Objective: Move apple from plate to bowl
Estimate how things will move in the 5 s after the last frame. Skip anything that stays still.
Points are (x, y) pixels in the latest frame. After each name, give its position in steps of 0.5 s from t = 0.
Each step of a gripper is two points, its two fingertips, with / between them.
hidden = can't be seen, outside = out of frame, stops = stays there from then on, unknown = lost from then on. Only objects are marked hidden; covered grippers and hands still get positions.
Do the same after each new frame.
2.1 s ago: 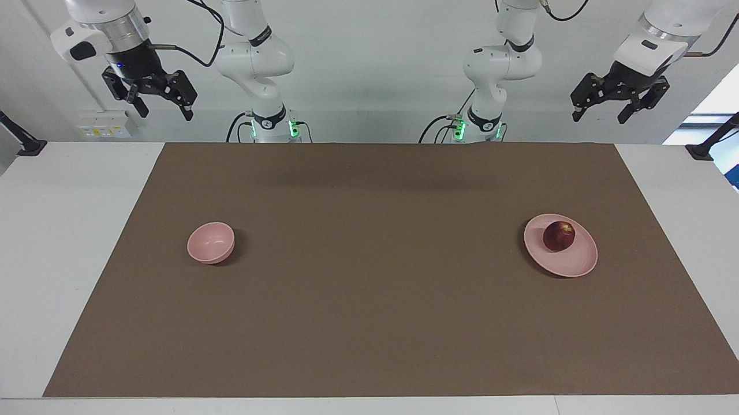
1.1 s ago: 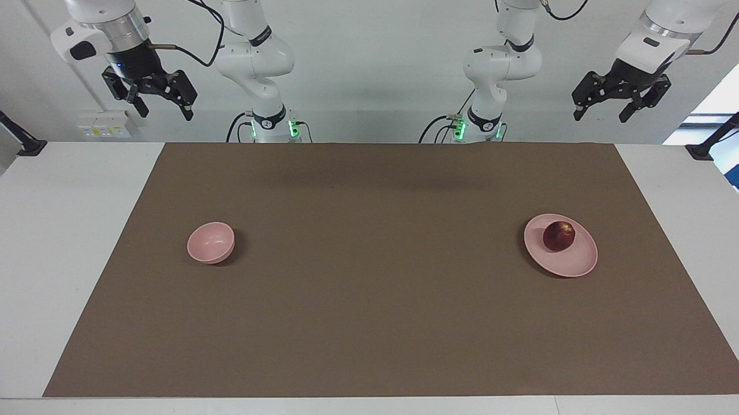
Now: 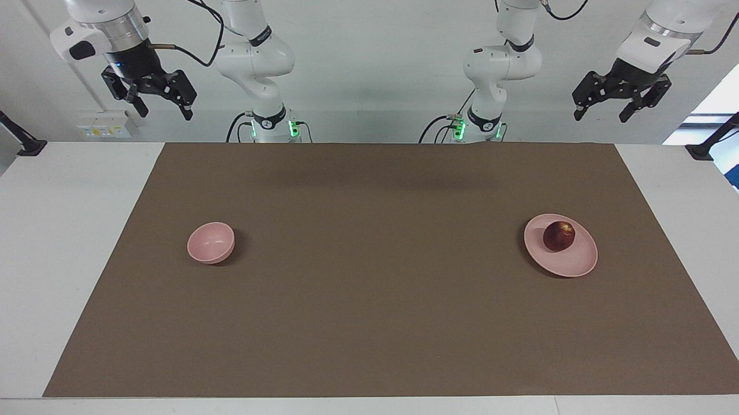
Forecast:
dark red apple: (559, 235) (559, 235) (559, 235) (559, 235) (559, 236) (561, 236) (558, 234) (521, 222) (460, 203) (418, 188) (379, 172)
robot's left gripper: (578, 118)/(620, 120) (574, 159)/(614, 161) (565, 212)/(601, 215) (552, 235)/(584, 237) (547, 243)/(578, 244) (550, 245)/(575, 246) (550, 242)/(575, 244) (502, 224)/(525, 229) (437, 201)/(457, 210) (387, 184)/(404, 197) (361, 166)/(376, 182)
robot's right gripper: (146, 114)/(188, 117) (146, 114)/(188, 117) (147, 114)/(188, 117) (155, 119)/(195, 122) (174, 142)/(213, 143) (176, 142)/(214, 143) (181, 142)/(218, 142) (212, 144)/(242, 148) (250, 147)/(268, 156) (279, 157)/(288, 175) (298, 161)/(305, 184)

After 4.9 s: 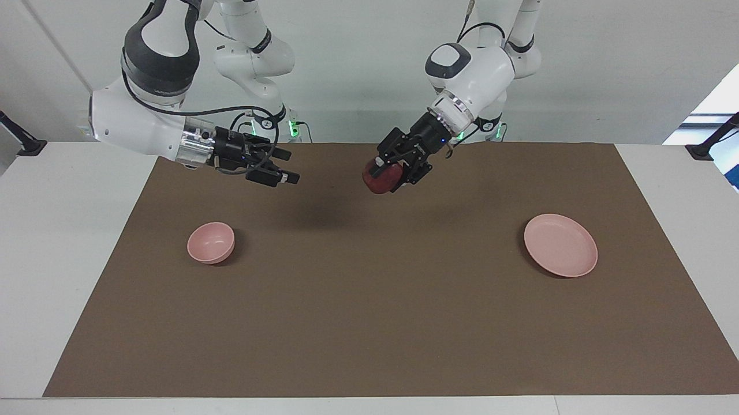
dark red apple: (382, 175) (364, 158) (359, 155) (358, 154) (358, 154) (356, 153) (354, 153) (341, 159) (306, 176) (250, 199) (218, 215)
robot's left gripper: (363, 169)/(380, 185) (352, 155)/(368, 173) (348, 153)/(364, 171) (347, 153)/(363, 171) (347, 153)/(363, 171) (346, 153)/(362, 171) (346, 150)/(363, 170) (346, 147)/(366, 171) (368, 171)/(386, 189) (401, 194)/(420, 209) (430, 203)/(457, 215)
robot's right gripper: (295, 159)/(302, 181) (328, 160)/(340, 183) (335, 156)/(348, 177) (339, 150)/(354, 169) (344, 148)/(360, 167) (346, 150)/(360, 166) (344, 150)/(357, 165) (322, 162)/(337, 175) (279, 182)/(298, 190) (231, 202)/(255, 207) (206, 215)/(234, 217)

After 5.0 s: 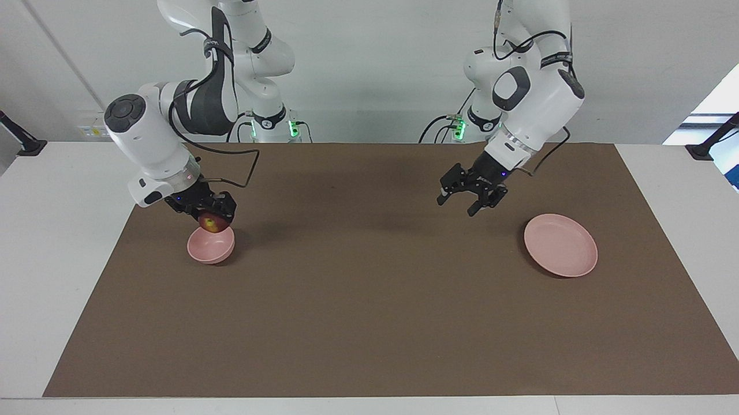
dark red apple: (215, 217) (211, 219) (204, 240) (203, 241) (205, 242) (207, 243) stops
robot's left gripper: (436, 204)/(464, 215) (508, 190)/(544, 195) (561, 128)/(603, 132) (576, 114)/(619, 116) (585, 113)/(628, 114) (585, 124)/(628, 124) stops
robot's right gripper: (203, 217)/(231, 218) (190, 238)/(218, 238) (187, 241)/(215, 240) (189, 241)/(217, 241) (192, 242)/(220, 241) (194, 244)/(222, 243) (195, 247)/(222, 246) (195, 247)/(222, 246) (195, 247)/(223, 246) (193, 246)/(224, 246) (187, 247)/(220, 246)

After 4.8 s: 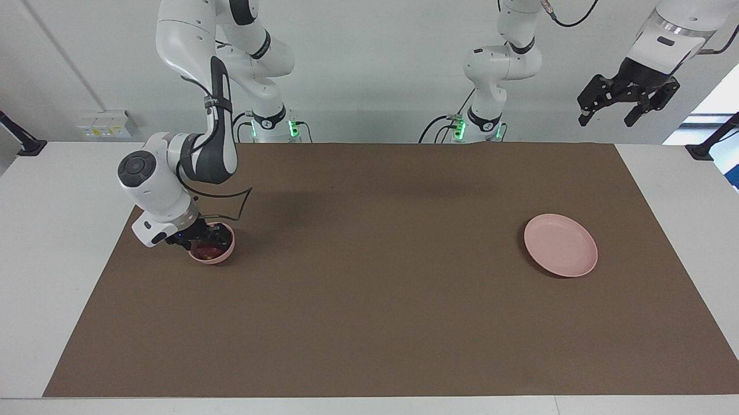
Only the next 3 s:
robot's right gripper: (191, 246)/(224, 246) (181, 239)/(216, 238) (171, 201)/(209, 200) (156, 157)/(196, 155) (133, 113)/(177, 113) (140, 111)/(184, 111) (146, 114)/(190, 114)

